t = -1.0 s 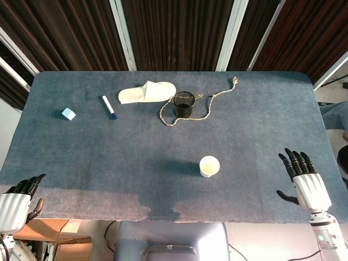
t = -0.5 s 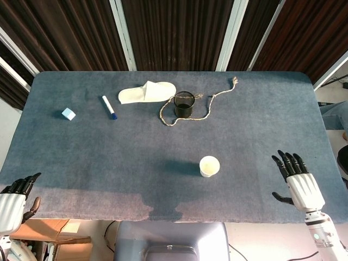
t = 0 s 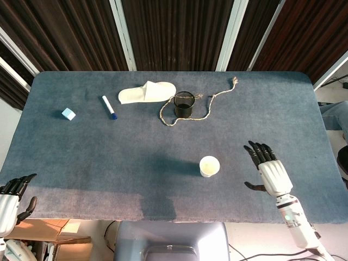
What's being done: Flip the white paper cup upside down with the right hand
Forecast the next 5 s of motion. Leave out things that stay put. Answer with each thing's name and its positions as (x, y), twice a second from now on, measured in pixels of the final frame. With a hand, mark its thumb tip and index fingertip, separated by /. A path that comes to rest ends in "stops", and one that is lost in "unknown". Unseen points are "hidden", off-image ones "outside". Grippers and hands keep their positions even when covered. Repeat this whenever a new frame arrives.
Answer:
white paper cup: (209, 166) (209, 166) (209, 166) (210, 167) (219, 164) (232, 163) (229, 165) (229, 165) (229, 166) (230, 166) (230, 162)
left robot hand: (35, 197)/(36, 174) (35, 197)/(37, 175) (35, 197)/(38, 177) (36, 197)/(38, 181) (37, 198)/(40, 182) stops
right robot hand: (245, 183)/(244, 146) (218, 181)/(215, 145) (207, 181)/(203, 150) (207, 176)/(205, 157) (219, 173)/(213, 153) (229, 172)/(220, 158) (228, 175)/(210, 151) (233, 176)/(220, 147) (234, 174)/(229, 151) (236, 172)/(229, 154) (239, 167)/(227, 149)

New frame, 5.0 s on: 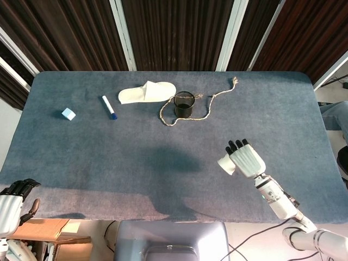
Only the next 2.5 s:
right robot hand: (239, 166)/(227, 148) (243, 155)/(236, 144) (244, 157)/(236, 143) (247, 160)/(236, 141) (246, 170)/(233, 137) (251, 175)/(245, 136)

